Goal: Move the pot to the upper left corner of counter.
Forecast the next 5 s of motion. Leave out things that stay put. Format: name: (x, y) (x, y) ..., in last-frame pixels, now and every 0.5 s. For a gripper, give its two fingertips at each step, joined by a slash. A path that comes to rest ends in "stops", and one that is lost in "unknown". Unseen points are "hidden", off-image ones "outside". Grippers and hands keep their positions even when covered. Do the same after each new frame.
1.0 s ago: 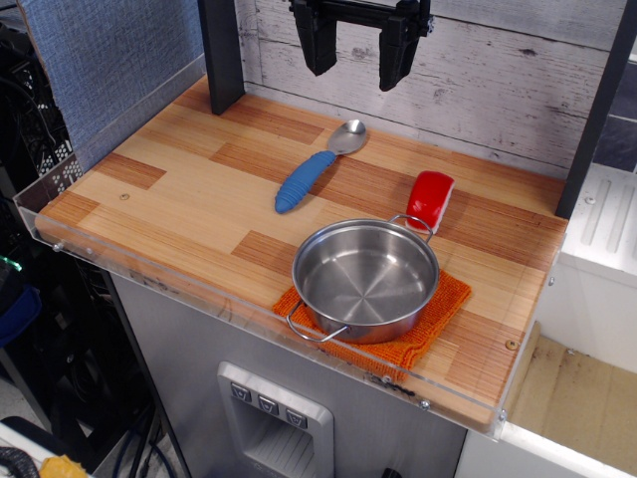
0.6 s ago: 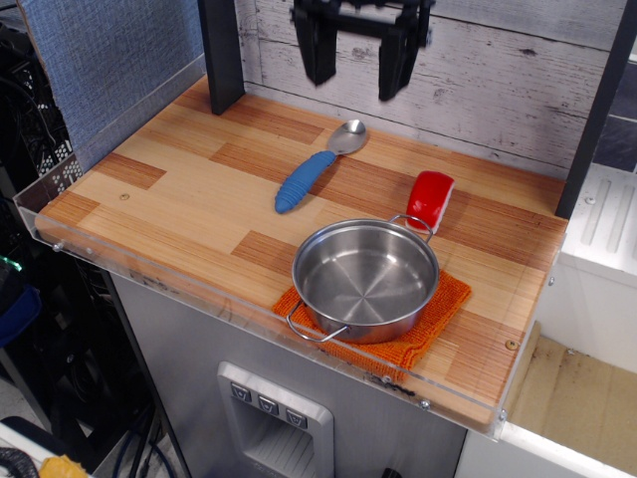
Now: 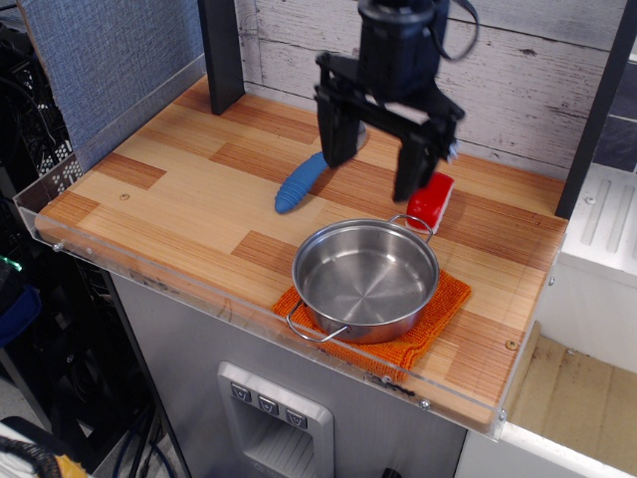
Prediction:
steel pot with two handles: (365, 280) (365, 280) (365, 280) (365, 280) (365, 280) (361, 283) (358, 278) (328, 186) (247, 125) (237, 117) (229, 110)
black robot gripper: (336, 164)/(404, 199) (357, 240)/(427, 281) (366, 283)/(444, 324) (370, 307)/(445, 351) (384, 318)/(438, 352) (401, 316)/(420, 332) (403, 302)/(418, 316) (378, 196)/(391, 208) (284, 127)/(298, 137) (274, 118)/(287, 127) (267, 112)/(279, 119)

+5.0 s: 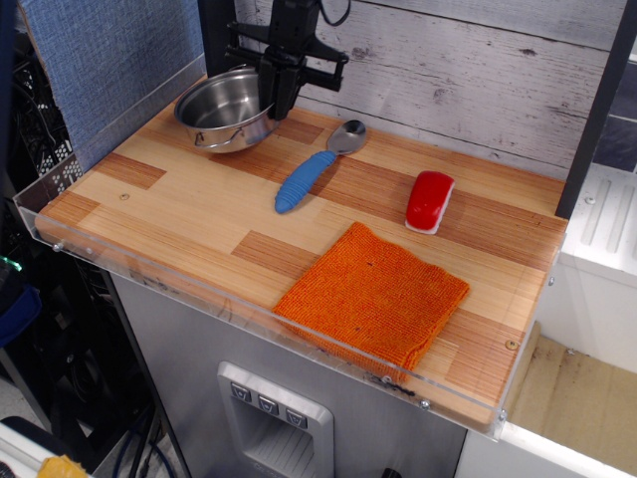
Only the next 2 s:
steel pot with two handles: (229, 110) (231, 123) (234, 126) stops
black robot gripper: (267, 112)/(279, 119) (269, 126)/(282, 134) (273, 136)/(288, 144) (255, 132)/(302, 153) (240, 95)/(308, 111)

